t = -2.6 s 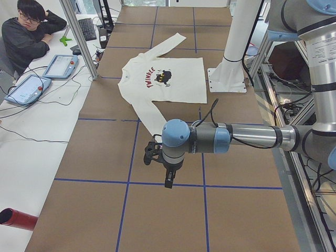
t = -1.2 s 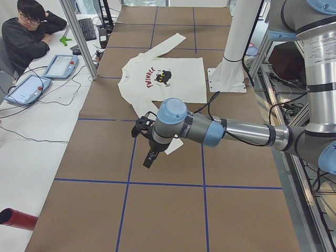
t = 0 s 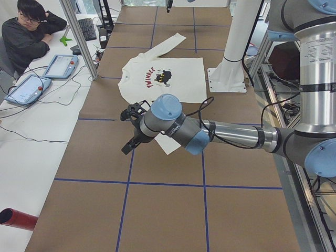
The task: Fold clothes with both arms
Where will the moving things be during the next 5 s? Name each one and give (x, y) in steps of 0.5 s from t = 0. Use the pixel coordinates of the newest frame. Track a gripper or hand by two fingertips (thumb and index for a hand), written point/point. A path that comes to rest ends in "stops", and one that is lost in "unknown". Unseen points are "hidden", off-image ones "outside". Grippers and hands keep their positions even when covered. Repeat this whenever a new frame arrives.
hand on the right: outside outside outside (43, 9)/(41, 5) (45, 16)/(43, 13) (48, 25)/(46, 25) outside outside outside outside (46, 27)/(44, 29)
robot's right gripper: (168, 13)/(168, 11) (170, 26)/(171, 24) (174, 33)/(174, 30) (177, 35)/(177, 33) (179, 35)/(178, 34) (178, 35)/(178, 35) (177, 34)/(177, 34) (173, 33)/(173, 33) (160, 37)/(160, 37) (149, 36)/(149, 36) (139, 52)/(139, 52)

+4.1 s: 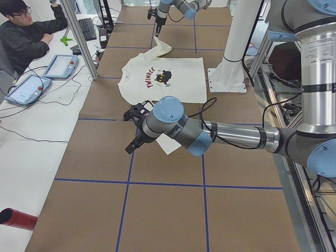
hand on the left: (50, 35)/(53, 36) (50, 35)/(53, 35) (50, 34)/(53, 34) (51, 29)/(54, 27) (51, 31)/(53, 31) (50, 34)/(52, 34) stops
hand on the right: outside outside (46, 27)/(44, 29) (49, 25)/(46, 30) (47, 24)/(43, 28) (45, 23)/(40, 26) (31, 13)/(28, 9) (37, 16)/(34, 13) (40, 17)/(38, 15) stops
robot's left gripper: (130, 150)/(144, 138) (130, 151)/(145, 139) (130, 152)/(145, 139) (131, 153)/(145, 140) (131, 153)/(145, 140) (130, 152)/(145, 139) (132, 137)/(146, 125) (143, 132)/(155, 121) (158, 133)/(167, 122) (169, 139)/(177, 129) (173, 143)/(180, 135)
robot's right gripper: (157, 37)/(157, 37) (144, 37)/(144, 37) (140, 59)/(140, 59) (142, 76)/(142, 76) (141, 81)/(143, 77) (134, 73)/(139, 66) (129, 51)/(134, 45) (136, 28)/(137, 22) (150, 15)/(148, 11) (158, 10)/(156, 5) (159, 9)/(158, 5)

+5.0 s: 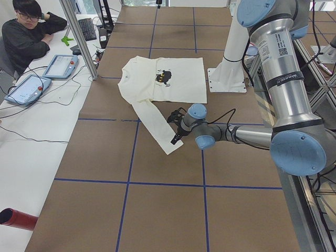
cream long-sleeve printed shirt: (161, 90) (161, 90) (161, 90) (161, 90) (161, 90) (161, 89) (160, 87) (160, 85) (161, 81) stops
robot's left gripper: (173, 143)/(180, 135) (175, 145)/(182, 138) (176, 147)/(182, 140) (176, 147)/(182, 141) (178, 147)/(183, 141) (180, 144)/(180, 144) (170, 133)/(170, 133) (146, 105)/(146, 105) (135, 70)/(135, 70) (147, 58)/(147, 58) (156, 58)/(156, 58)
robot's right gripper: (159, 9)/(158, 5) (159, 9)/(158, 5) (160, 9)/(159, 5) (160, 9)/(159, 4) (160, 9)/(159, 4) (160, 9)/(159, 4) (162, 9)/(161, 4) (165, 8)/(164, 3) stops

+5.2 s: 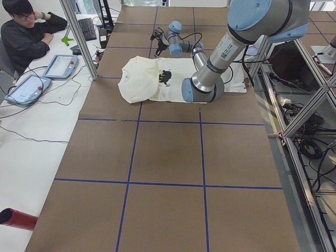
robot's left gripper: (155, 56)/(156, 56) (155, 54)/(157, 50) (154, 59)/(160, 51) (146, 74)/(154, 67) (141, 88)/(150, 80) (140, 97)/(149, 88) stops
robot's right gripper: (164, 6)/(163, 1) (163, 6)/(162, 1) (159, 9)/(157, 5) (152, 27)/(151, 22) (153, 46)/(153, 39) (150, 63)/(151, 56) (151, 74)/(152, 67) (152, 77)/(153, 72) (153, 78)/(153, 72) (154, 78)/(153, 73) (154, 76)/(154, 75)

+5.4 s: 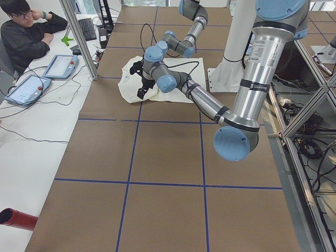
robot's left gripper: (142, 98)/(151, 89) (142, 98)/(151, 89) (142, 98)/(151, 89) (142, 98)/(151, 89) (142, 97)/(151, 87) (151, 90)/(159, 80) (179, 87)/(181, 76) (199, 93)/(198, 85) (203, 101)/(202, 94) (204, 104)/(202, 97) (204, 103)/(203, 98)
robot's right gripper: (153, 74)/(153, 74) (153, 64)/(153, 64) (152, 60)/(152, 60) (151, 59)/(151, 59) (151, 57)/(150, 51) (165, 46)/(166, 40) (181, 47)/(183, 43) (191, 49)/(193, 46) stops

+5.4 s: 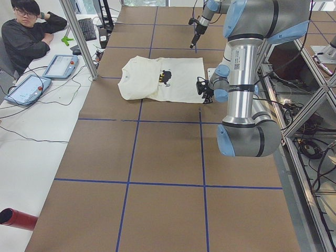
robot's left gripper: (204, 103)/(203, 98) (204, 104)/(203, 99) (205, 103)/(204, 99) (205, 103)/(205, 99) (205, 102)/(205, 102) (205, 99)/(205, 98) (203, 94)/(203, 94) (201, 93)/(201, 93) stops
robot's right gripper: (191, 49)/(193, 46) (191, 49)/(193, 46) (191, 49)/(193, 46) (191, 49)/(193, 46) (191, 49)/(193, 46) (191, 50)/(194, 47) (195, 52)/(198, 49) (199, 55)/(202, 53) (200, 57)/(203, 56) (201, 60)/(203, 58) (201, 60)/(202, 59)

